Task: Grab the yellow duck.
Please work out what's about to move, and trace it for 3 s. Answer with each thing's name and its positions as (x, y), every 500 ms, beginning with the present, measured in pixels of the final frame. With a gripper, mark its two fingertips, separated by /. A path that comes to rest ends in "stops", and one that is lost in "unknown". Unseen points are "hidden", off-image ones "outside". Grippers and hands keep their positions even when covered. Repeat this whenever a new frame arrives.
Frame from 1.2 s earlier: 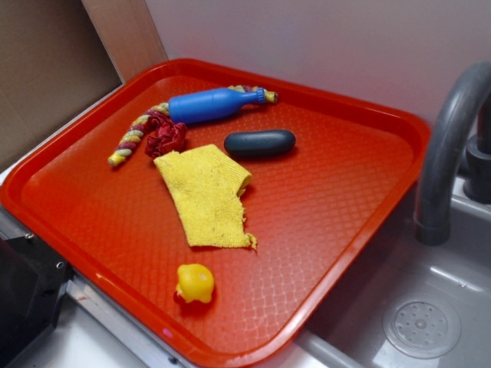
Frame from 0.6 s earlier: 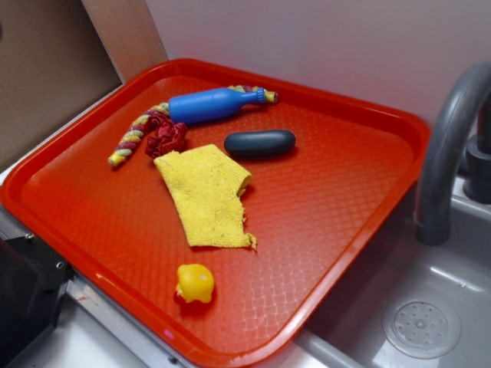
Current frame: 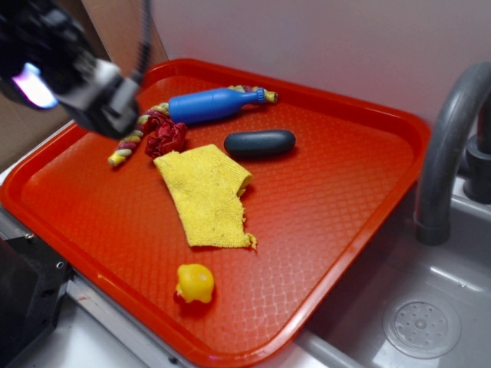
robot's right gripper: (64, 102)/(123, 123) (116, 187)/(172, 224) (145, 234)/(195, 271) (171, 260)/(215, 303) (178, 270)/(218, 314) (182, 273)/(214, 306) (138, 207)/(173, 234)

